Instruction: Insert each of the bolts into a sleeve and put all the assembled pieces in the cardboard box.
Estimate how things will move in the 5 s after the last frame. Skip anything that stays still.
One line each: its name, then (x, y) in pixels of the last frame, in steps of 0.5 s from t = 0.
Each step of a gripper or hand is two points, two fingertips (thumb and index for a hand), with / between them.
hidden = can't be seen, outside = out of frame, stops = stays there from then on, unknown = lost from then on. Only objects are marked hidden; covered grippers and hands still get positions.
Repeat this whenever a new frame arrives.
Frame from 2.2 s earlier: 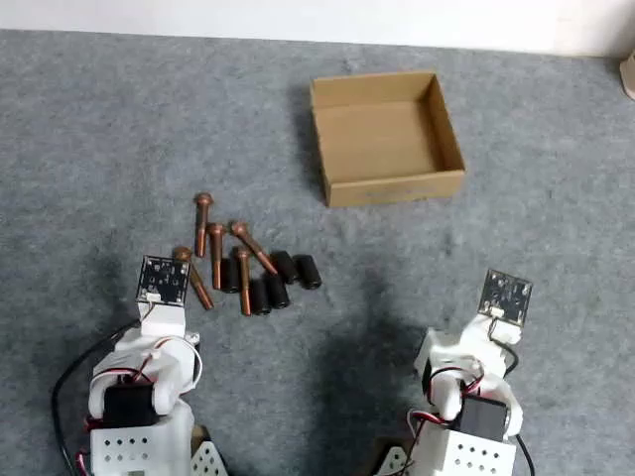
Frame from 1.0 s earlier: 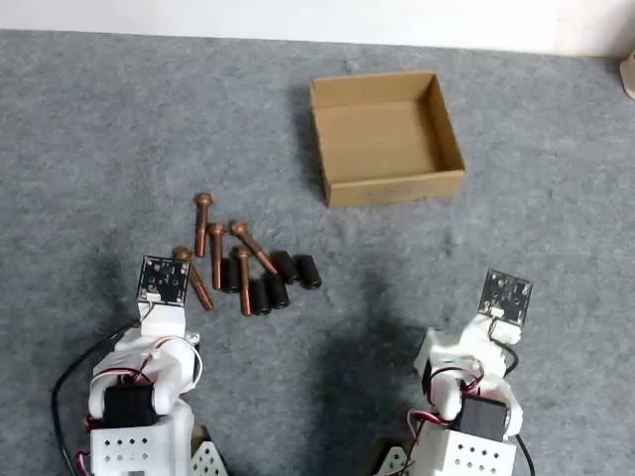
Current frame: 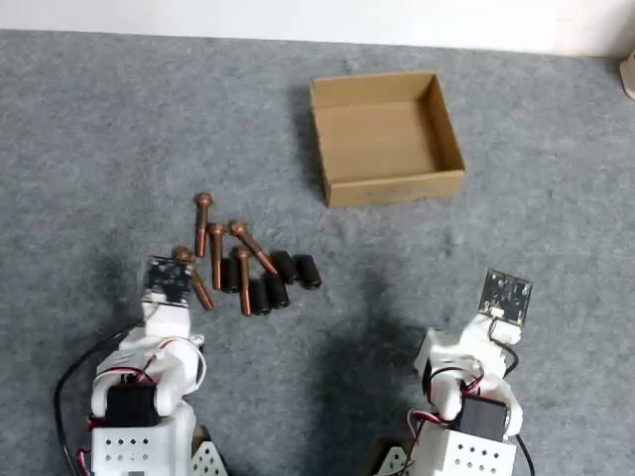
left gripper: (171, 339)/(179, 340) (183, 341)/(190, 343) (176, 283)/(184, 285) (172, 236)/(180, 238) (182, 237)/(189, 238) (179, 238)/(187, 239) (176, 240)/(184, 241) (173, 241)/(181, 242) stops
right gripper: (443, 342)/(450, 344) (437, 340)/(444, 342) (442, 332)/(450, 335) (448, 322)/(456, 326) (453, 308)/(461, 311) (403, 297)/(417, 295) (353, 286)/(373, 279) (303, 275)/(328, 263) (301, 276)/(325, 265) stops

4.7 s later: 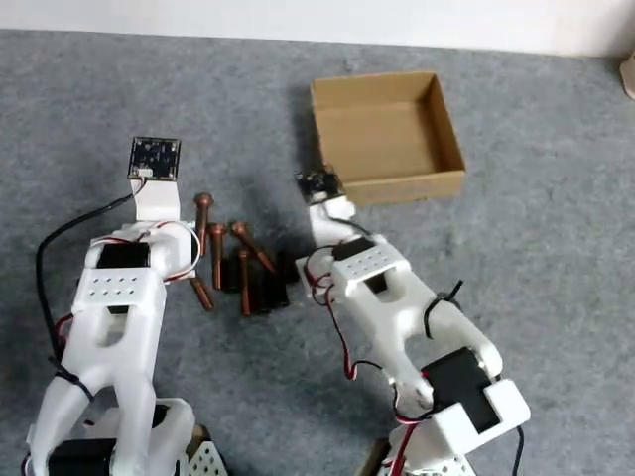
copper bolt: (201, 223) (201, 223) (204, 223) (206, 223) (206, 223) (214, 226) (210, 186) (238, 194) (265, 201) (288, 209) (293, 222)
black sleeve: hidden hidden hidden (320, 268) (321, 274) (321, 274) (321, 271) (317, 272) stops
left gripper: (170, 241)/(178, 242) (170, 241)/(178, 242) (183, 223)/(199, 225) (196, 205)/(220, 208) (199, 209)/(225, 213) (211, 213)/(224, 216) (209, 170)/(222, 174) (233, 179)/(248, 182) (257, 188)/(275, 191) (277, 198)/(297, 199) (282, 209)/(301, 210)
right gripper: (300, 277)/(319, 269) (307, 272)/(326, 264) (309, 273)/(329, 265) (312, 275)/(332, 267) (313, 281)/(333, 273) (313, 281)/(333, 273) (313, 278)/(333, 270) (307, 279)/(328, 271) (302, 281)/(323, 272) stops

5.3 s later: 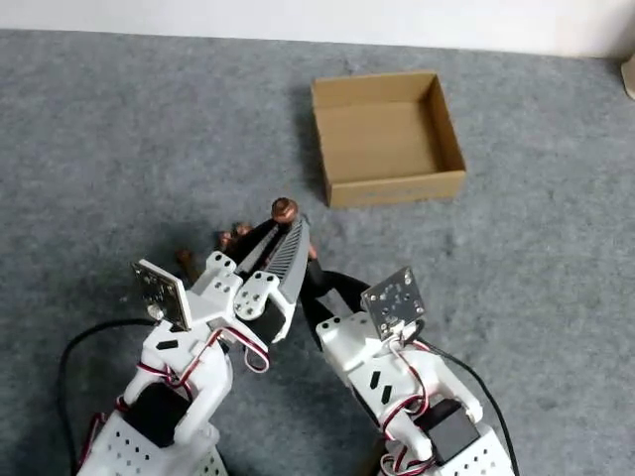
copper bolt: (297, 230) (289, 238) (294, 245) (301, 267) (306, 281) (309, 291) (308, 301) (307, 298) (323, 288) (365, 262) (414, 124)
black sleeve: (316, 276) (313, 277) (319, 276) (314, 291) (312, 300) hidden (305, 296) (304, 295) (320, 283) (361, 253) (413, 107)
left gripper: (286, 215)/(304, 216) (278, 226)/(296, 224) (283, 235)/(300, 231) (291, 256)/(307, 256) (297, 269)/(314, 270) (294, 265)/(331, 279) (287, 252)/(352, 284) (253, 232)/(292, 245) (192, 220)/(199, 219) (184, 230)/(189, 230) (173, 248)/(181, 248)
right gripper: (304, 283)/(325, 272) (301, 286)/(323, 275) (307, 283)/(329, 272) (303, 296)/(324, 285) (301, 304)/(320, 293) (299, 304)/(319, 292) (295, 303)/(315, 289) (291, 300)/(313, 285) (307, 289)/(330, 274) (348, 259)/(373, 249) (403, 115)/(425, 112)

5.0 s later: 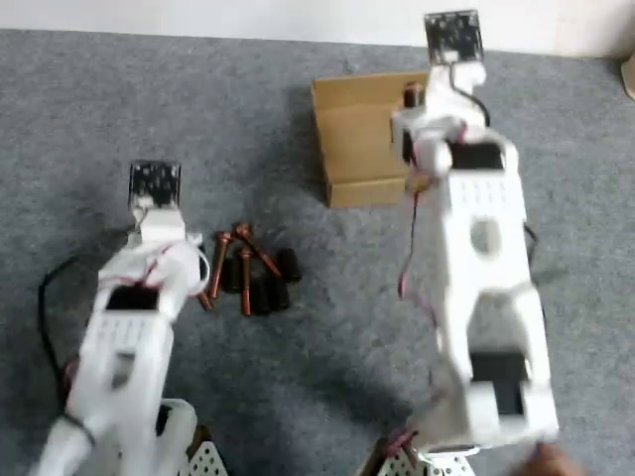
copper bolt: (414, 124) (401, 137) (410, 157) (413, 157) hidden (414, 160) stops
black sleeve: (413, 107) hidden (409, 157) (411, 157) hidden (413, 157) stops
black sleeve: (288, 266) (288, 266) (288, 266) (288, 266) (288, 266) (288, 266) hidden hidden hidden (312, 214) (311, 214)
right gripper: (403, 115)/(425, 112) (392, 131)/(413, 130) (388, 135)/(422, 134) (370, 131)/(409, 125) (328, 211)/(365, 197) (299, 295)/(331, 277) (268, 296)/(296, 278) (267, 290)/(293, 276) (277, 288)/(300, 277) (280, 287)/(301, 277) (291, 287)/(312, 277)
human hand: (516, 473)/(541, 450) (464, 471)/(493, 446) outside outside outside outside outside outside outside outside outside

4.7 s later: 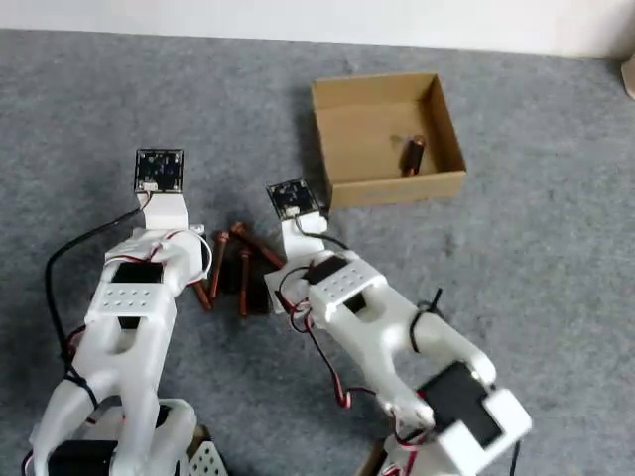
copper bolt: (218, 264) (218, 264) (218, 264) (218, 264) (215, 265) (213, 279) (211, 297) (211, 304) (210, 306) (214, 310) (230, 245)
black sleeve: (258, 297) (258, 297) (258, 297) (258, 297) (258, 297) (258, 297) (258, 297) (258, 297) (261, 297) (267, 296) (271, 294)
black sleeve: (230, 276) (230, 276) (230, 276) (230, 276) (229, 276) (229, 277) (228, 293) (227, 300) (233, 303) (242, 303) (246, 303)
left gripper: (179, 248)/(187, 249) (184, 246)/(195, 248) (189, 244)/(204, 247) (195, 243)/(213, 246) (201, 241)/(224, 245) (201, 253)/(227, 257) (198, 270)/(222, 278) (197, 287)/(217, 295) (199, 302)/(220, 308) (208, 308)/(224, 314) (223, 238)/(237, 241)
right gripper: (281, 287)/(302, 277) (297, 288)/(318, 278) (313, 289)/(335, 279) (326, 290)/(348, 280) (326, 290)/(348, 280) (326, 290)/(348, 280) (329, 287)/(351, 277) (334, 284)/(357, 275) stops

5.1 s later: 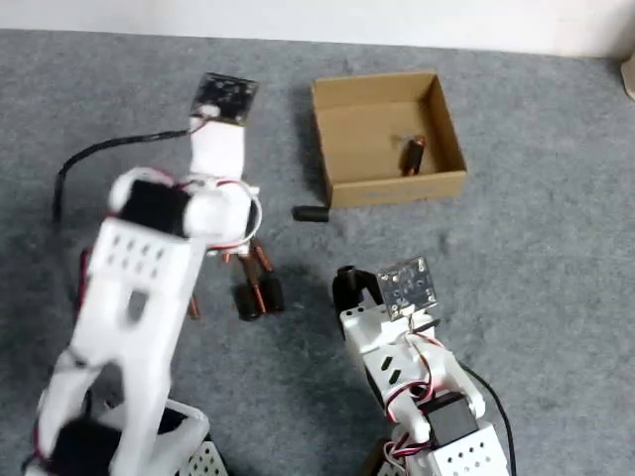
copper bolt: (233, 228) (244, 210) (270, 221) (280, 231) (285, 245) stops
black sleeve: (348, 283) (334, 292) (317, 295) (310, 295) (317, 287) (323, 284) (323, 284) (322, 282) (317, 289) stops
left gripper: (226, 220)/(240, 223) (238, 201)/(251, 207) (265, 216)/(281, 214) (275, 228)/(293, 223) (280, 240)/(295, 235) (283, 246)/(299, 242) (279, 245)/(295, 240) (276, 241)/(292, 236) (279, 243)/(295, 238) stops
right gripper: (336, 283)/(359, 274) (322, 293)/(344, 283) (305, 295)/(325, 284) (296, 294)/(316, 282) (303, 285)/(323, 274) (308, 283)/(329, 272) (308, 283)/(329, 272) (307, 281)/(328, 270) (302, 287)/(324, 275) stops

